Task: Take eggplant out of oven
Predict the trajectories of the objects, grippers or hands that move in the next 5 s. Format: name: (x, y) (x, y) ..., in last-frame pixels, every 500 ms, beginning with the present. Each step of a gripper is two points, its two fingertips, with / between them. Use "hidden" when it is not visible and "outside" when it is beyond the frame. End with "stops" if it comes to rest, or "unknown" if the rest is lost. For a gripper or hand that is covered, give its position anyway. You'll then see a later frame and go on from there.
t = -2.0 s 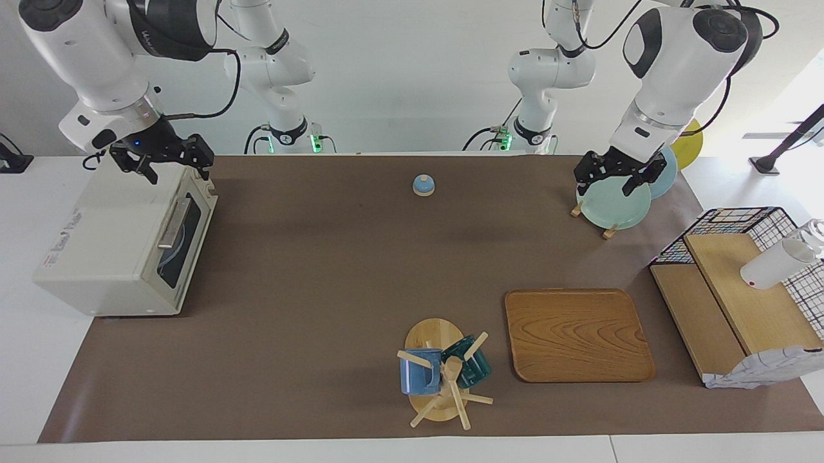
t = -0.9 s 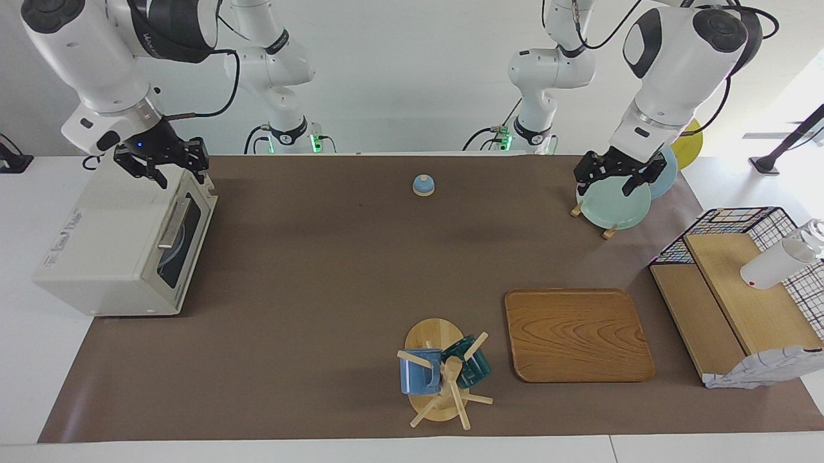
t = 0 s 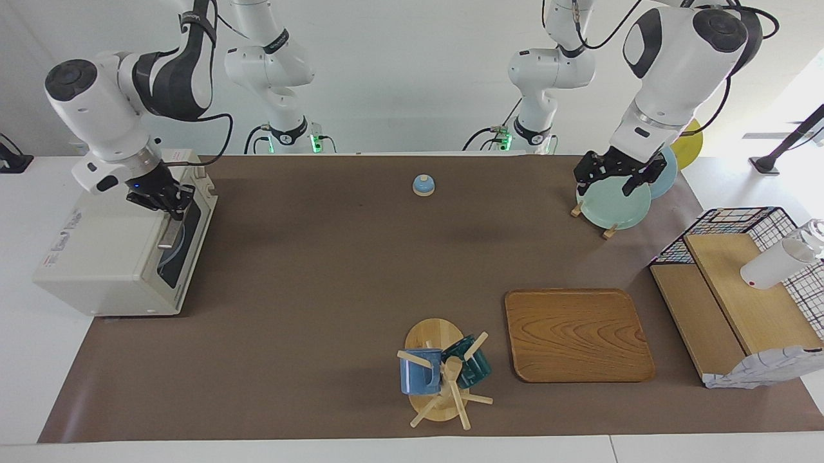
oven door with glass window: (184, 242) (185, 242) (201, 248) (216, 254) (224, 260) stops
light blue plate: (170, 242) (170, 242) (171, 242) (172, 242) (175, 244) (179, 244) (181, 246) (183, 246) (184, 246) (184, 250) (227, 257)
dark purple eggplant: hidden hidden hidden (174, 239) (181, 239) (183, 239) (184, 240) (186, 240) (187, 240) (190, 246) (214, 261)
robot's right gripper: (178, 217)/(179, 217) (182, 221)/(182, 221) (222, 234)/(223, 234) (250, 257)/(250, 257) (261, 274)/(261, 274) (259, 266)/(264, 265) (223, 243)/(238, 243) (218, 243)/(232, 243) (216, 241)/(230, 241) (223, 244)/(224, 244) (260, 246)/(261, 245)

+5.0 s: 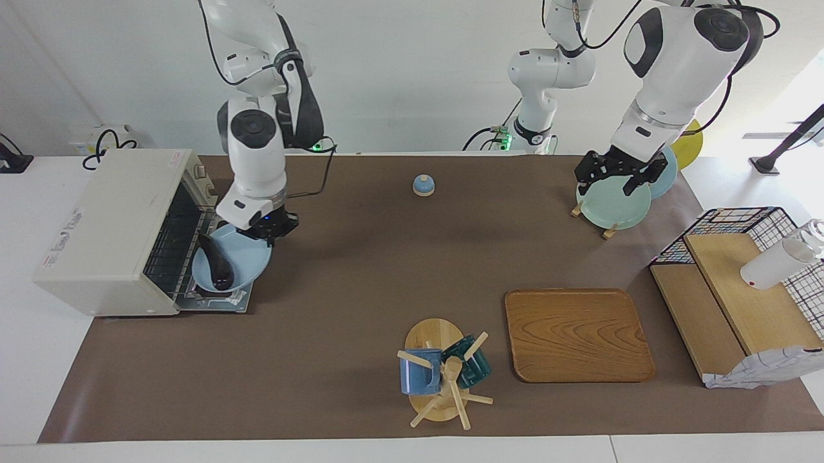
oven door with glass window: (224, 260) (224, 260) (224, 260) (224, 260) (224, 260) (224, 260) (224, 260) (217, 256) (193, 245) (184, 242) (184, 242)
light blue plate: (232, 257) (360, 244) (401, 252) stops
dark purple eggplant: (216, 262) (346, 246) (388, 252) stops
robot's left gripper: (584, 192)/(626, 192) (584, 192)/(626, 192) (584, 192)/(626, 192) (582, 192)/(624, 192) (529, 197)/(570, 199) (443, 214)/(481, 216) (385, 240)/(420, 243) (376, 256)/(410, 259) (376, 258)/(410, 260) (378, 259)/(407, 262) (385, 262)/(401, 263)
robot's right gripper: (270, 244)/(271, 244) (396, 238)/(397, 238) (435, 251)/(438, 251) (397, 250)/(413, 251) (320, 255)/(321, 255) (272, 263)/(272, 263) (263, 261)/(263, 261) (254, 252)/(254, 252) (181, 218)/(181, 218) (182, 189)/(199, 186) (165, 184)/(212, 180)

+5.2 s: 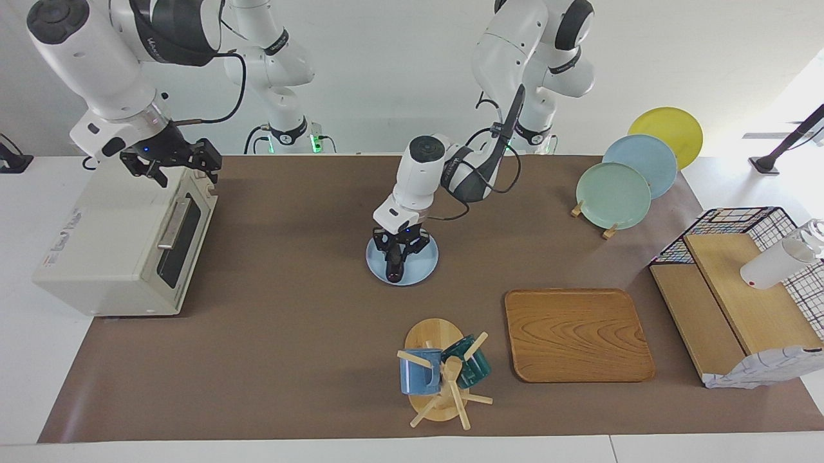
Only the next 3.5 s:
dark purple eggplant: (394, 255) (458, 260) (548, 290) (586, 331) (573, 341) (551, 342) (528, 339) (531, 339)
robot's left gripper: (386, 262)/(401, 263) (441, 256)/(457, 255) (564, 288)/(581, 288) (579, 340)/(595, 339) (570, 339)/(601, 339) (588, 303)/(629, 304) (610, 199)/(654, 200) (597, 180)/(638, 179)

